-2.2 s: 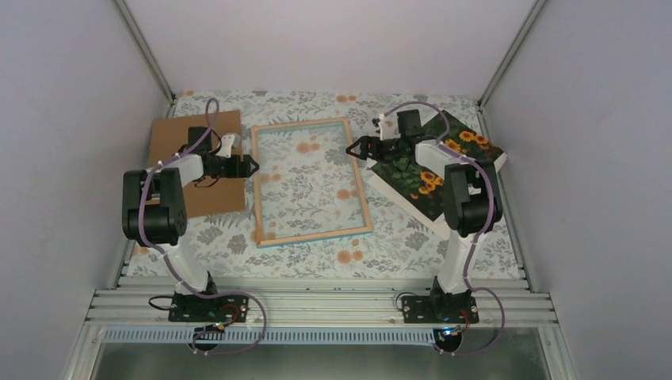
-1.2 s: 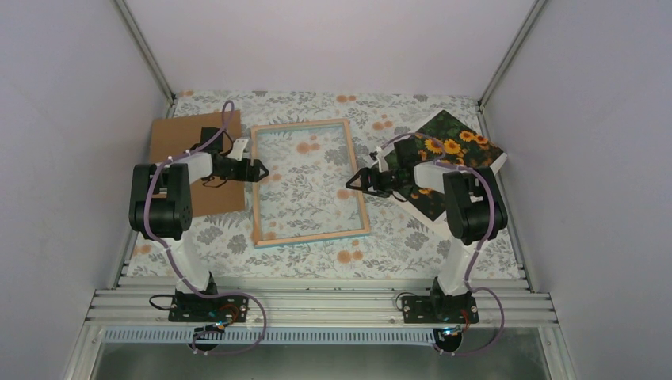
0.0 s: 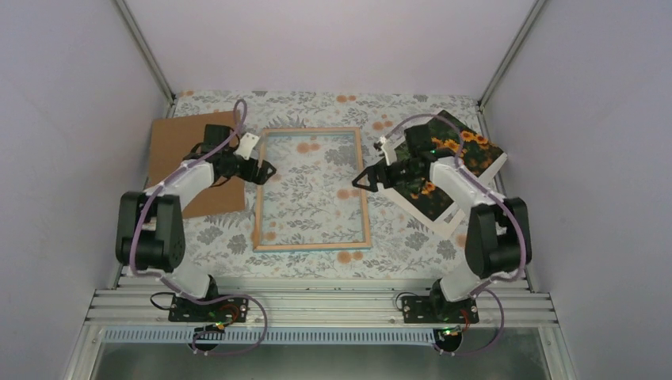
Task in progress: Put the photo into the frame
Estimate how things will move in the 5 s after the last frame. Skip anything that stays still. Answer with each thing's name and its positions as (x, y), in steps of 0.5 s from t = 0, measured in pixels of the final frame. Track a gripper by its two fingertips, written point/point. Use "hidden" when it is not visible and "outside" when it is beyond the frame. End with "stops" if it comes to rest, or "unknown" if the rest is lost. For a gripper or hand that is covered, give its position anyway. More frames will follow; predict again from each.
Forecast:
sunflower photo: (438, 164) (438, 164) (438, 164) (438, 164) (438, 164) (437, 163) (436, 162) (433, 159) (433, 158) (439, 156) (447, 153)
white mat border: (439, 172) (439, 172) (439, 172) (439, 172) (439, 172) (438, 171) (436, 169) (433, 166) (433, 165) (441, 164) (452, 161)
robot's left gripper: (252, 160)/(275, 171) (311, 139)/(328, 167) (395, 167)/(400, 199) (405, 175)/(411, 205) (413, 179)/(418, 207) (421, 177)/(427, 201) (417, 187)/(423, 208) (421, 193)/(425, 211) (422, 194)/(426, 213) (419, 188)/(425, 211) (423, 163)/(434, 190)
robot's right gripper: (353, 184)/(369, 179) (414, 174)/(438, 164) (458, 209)/(481, 209) (459, 216)/(482, 217) (455, 213)/(476, 219) (463, 202)/(474, 216) (460, 197)/(466, 209) (459, 199)/(461, 205) (455, 193)/(456, 197) (457, 188)/(457, 188) (473, 174)/(473, 174)

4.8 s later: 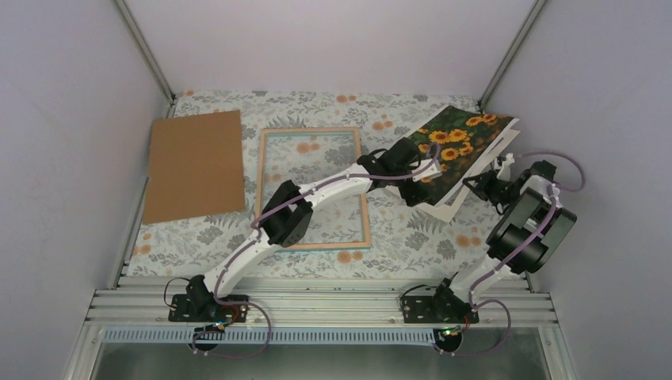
sunflower photo: (447, 153) (445, 151) (424, 171) stops
white mat border: (450, 163) (455, 159) (469, 158) (456, 129) (442, 99) (392, 97) (364, 108) (316, 143) (319, 172) (316, 178) (309, 181)
robot's left gripper: (421, 173)/(431, 200) (413, 142)/(428, 167) (399, 135)/(417, 158) (394, 135)/(412, 157) (348, 103)/(368, 122) (260, 96)/(285, 104) (211, 97)/(242, 99) (203, 104)/(235, 106) (207, 111)/(237, 113) (219, 144)/(246, 143) (219, 144)/(246, 143)
robot's right gripper: (465, 181)/(465, 181) (474, 163)/(474, 163) (492, 142)/(493, 142) (502, 126)/(503, 126) (476, 104)/(476, 104) (418, 93)/(418, 93) (374, 97)/(374, 98) (346, 123)/(346, 123) (351, 158)/(352, 159) (350, 166)/(355, 173) (341, 172)/(345, 175)

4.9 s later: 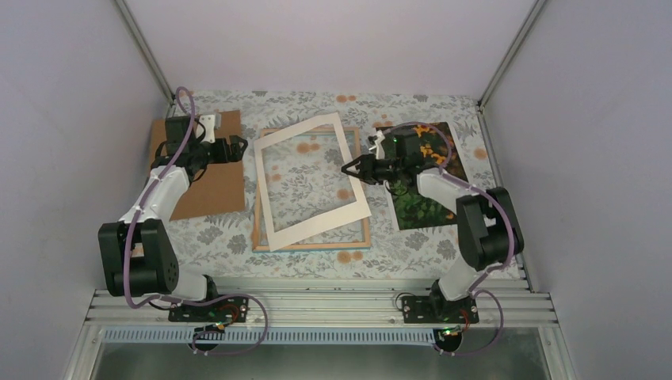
robot's right gripper: (342, 170)/(346, 173) (344, 182)/(344, 183) (361, 184)/(362, 184) (354, 186)/(354, 186) (348, 185)/(349, 185) (336, 182)/(347, 190) (328, 178)/(349, 186) (332, 177)/(357, 185) (328, 181)/(353, 187) (333, 185)/(359, 188) (335, 189)/(361, 190)

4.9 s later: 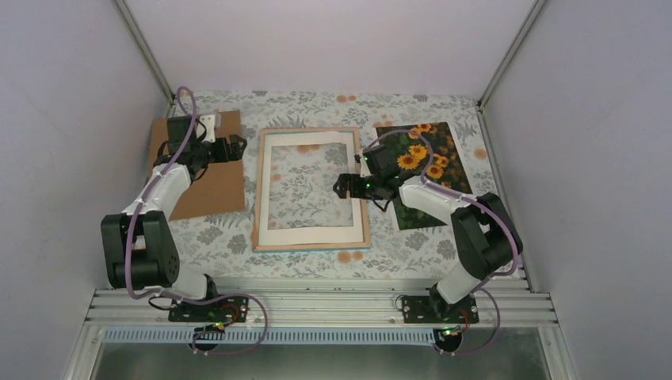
sunflower photo: (427, 174) (427, 174) (427, 174) (427, 174) (427, 174) (427, 174) (427, 174) (427, 174) (430, 171) (434, 165) (445, 167)
robot's left gripper: (218, 144)/(245, 142) (217, 143)/(244, 141) (200, 115)/(233, 122) (225, 120)/(255, 133) (309, 154)/(326, 182) (391, 202)/(382, 234) (405, 213)/(390, 239) (412, 205)/(399, 225) (412, 207)/(407, 215) (422, 200)/(422, 200) (436, 171)/(436, 172)
robot's right gripper: (334, 188)/(360, 190) (336, 185)/(362, 183) (364, 144)/(392, 136) (397, 159)/(423, 145) (405, 197)/(427, 184) (408, 176)/(429, 168) (413, 177)/(429, 173) (413, 179)/(428, 174) (412, 180)/(425, 175) (429, 142)/(446, 135) (446, 104)/(472, 93)

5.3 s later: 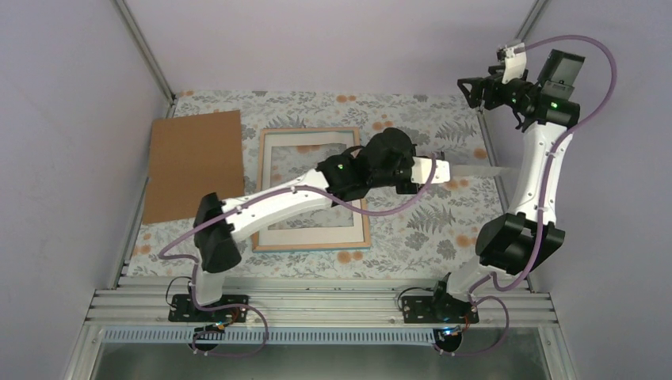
sunflower photo: (454, 172) (441, 219) (389, 237) (337, 219) (316, 198) (310, 195) (309, 188) stops
robot's left gripper: (438, 167)/(438, 167) (414, 196)/(414, 196) (347, 203)/(347, 203) (298, 161)/(298, 161) (290, 145)/(290, 146) (279, 138)/(279, 138) (276, 133)/(276, 134) (278, 136)/(278, 136) (277, 139)/(277, 139) (278, 144)/(278, 144) (279, 143)/(281, 147)
robot's right gripper: (460, 82)/(491, 71) (472, 62)/(507, 53) (473, 60)/(508, 51) (466, 71)/(497, 65) (462, 77)/(492, 72) (453, 93)/(479, 89) (443, 110)/(466, 106) (438, 113)/(461, 108) stops

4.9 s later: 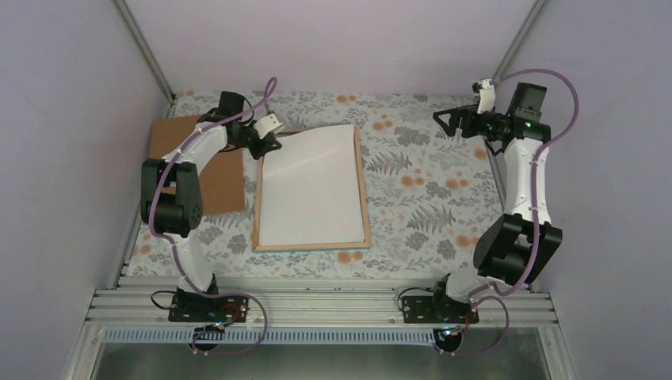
wooden picture frame: (311, 188) (311, 188) (311, 188) (311, 188) (311, 188) (311, 188) (324, 186) (346, 182) stops
sunflower photo: (311, 187) (311, 187) (311, 187) (311, 188) (311, 188) (311, 188) (324, 186) (346, 182) stops
robot's left gripper: (280, 145)/(280, 146) (272, 138)/(281, 151) (265, 125)/(282, 149) (252, 138)/(270, 157) (234, 161)/(245, 183) (245, 181)/(248, 201) (263, 183)/(261, 203) (294, 172)/(292, 192) (235, 136)/(252, 157) (166, 151)/(193, 158) (185, 174)/(209, 185)
robot's right gripper: (434, 115)/(457, 111) (433, 115)/(456, 111) (427, 125)/(450, 120) (390, 148)/(410, 138) (377, 167)/(393, 158) (375, 177)/(389, 170) (381, 179)/(395, 173) (392, 185)/(407, 181) (377, 156)/(393, 150) (363, 150)/(378, 142) (361, 150)/(377, 142)

